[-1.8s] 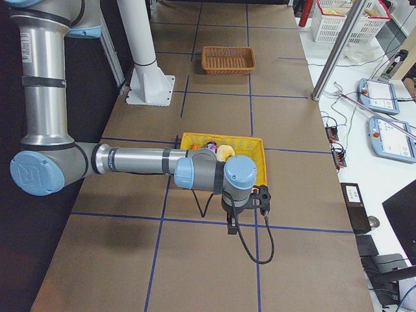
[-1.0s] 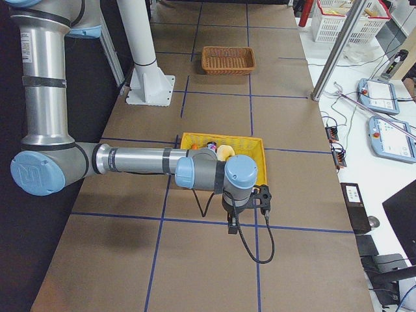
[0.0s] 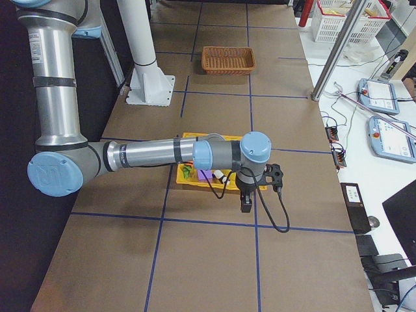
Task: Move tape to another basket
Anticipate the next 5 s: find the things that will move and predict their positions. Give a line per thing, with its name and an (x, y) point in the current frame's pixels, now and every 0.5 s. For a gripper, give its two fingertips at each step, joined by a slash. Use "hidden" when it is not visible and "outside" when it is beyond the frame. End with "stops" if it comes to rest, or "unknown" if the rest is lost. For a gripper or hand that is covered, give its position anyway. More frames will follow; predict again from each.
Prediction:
yellow tape roll: hidden hidden (237, 167) (237, 167) (237, 167) (237, 167) (237, 167) (240, 164) (249, 149) (258, 134) (255, 111)
robot's left gripper: outside outside outside outside outside outside outside outside outside outside (245, 1)/(245, 3)
robot's right gripper: (244, 180)/(245, 202) (250, 153)/(253, 172) (247, 150)/(250, 168) (244, 158)/(248, 175) (240, 164)/(243, 180) (238, 167)/(242, 182) (239, 171)/(241, 180) (243, 171)/(244, 175) (250, 156)/(251, 160) (260, 129)/(260, 133) (261, 100)/(261, 104)

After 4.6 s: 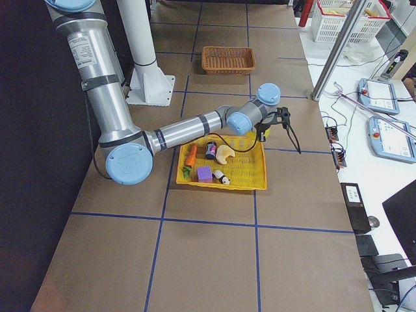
yellow tape roll: (261, 130) (252, 103) (243, 77) (235, 58) (225, 51) (213, 45) (209, 44) stops
robot's left gripper: outside (246, 6)/(246, 8) (245, 28)/(246, 28) (238, 40)/(242, 36) (228, 41)/(236, 31) (227, 36)/(236, 24) (221, 40)/(230, 28) (213, 42)/(222, 31) (208, 44)/(218, 33) (208, 44)/(217, 33) (212, 42)/(214, 39)
robot's right gripper: (261, 120)/(262, 124) (259, 94)/(259, 98) (247, 79)/(246, 83) (234, 67)/(233, 70) (226, 59)/(225, 63) (212, 53)/(211, 56) (208, 52)/(208, 55) (209, 52)/(208, 56) (209, 52)/(208, 56) (208, 52)/(207, 56) (208, 47)/(206, 60)

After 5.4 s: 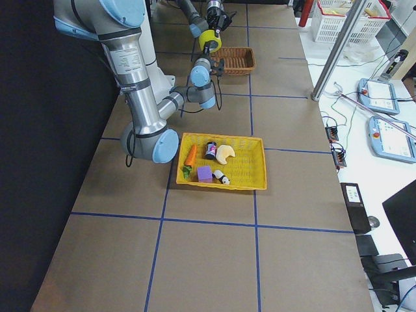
yellow tape roll: (210, 41) (219, 41) (228, 41) (234, 42) (231, 50) (227, 58) stops
robot's left gripper: (216, 38)/(218, 35) (227, 32)/(229, 30) (232, 37)/(234, 35) (237, 45)/(238, 45) (231, 57)/(231, 58) (226, 61)/(226, 62) (227, 54)/(228, 58) (241, 34)/(241, 37) (246, 16)/(244, 21) (246, 5)/(244, 9) outside/(242, 3)
robot's right gripper: (209, 46)/(206, 62) (217, 50)/(214, 66) (234, 63)/(232, 81) (252, 88)/(254, 105) (263, 111)/(268, 126) (268, 121)/(275, 137) (269, 130)/(277, 145) (264, 149)/(273, 166) (244, 180)/(250, 201) (236, 184)/(240, 206) (230, 187)/(232, 209)

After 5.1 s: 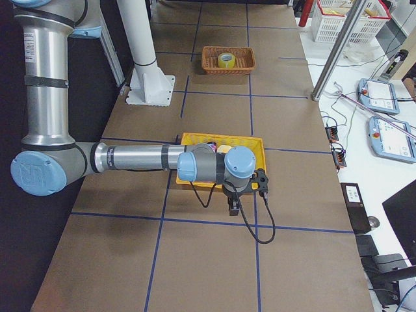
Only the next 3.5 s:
robot's left gripper: outside/(243, 2) outside outside stops
robot's right gripper: (230, 187)/(232, 210) (230, 188)/(232, 211) (229, 190)/(231, 213) (226, 194)/(228, 217) (225, 201)/(225, 225) (227, 199)/(227, 223) stops

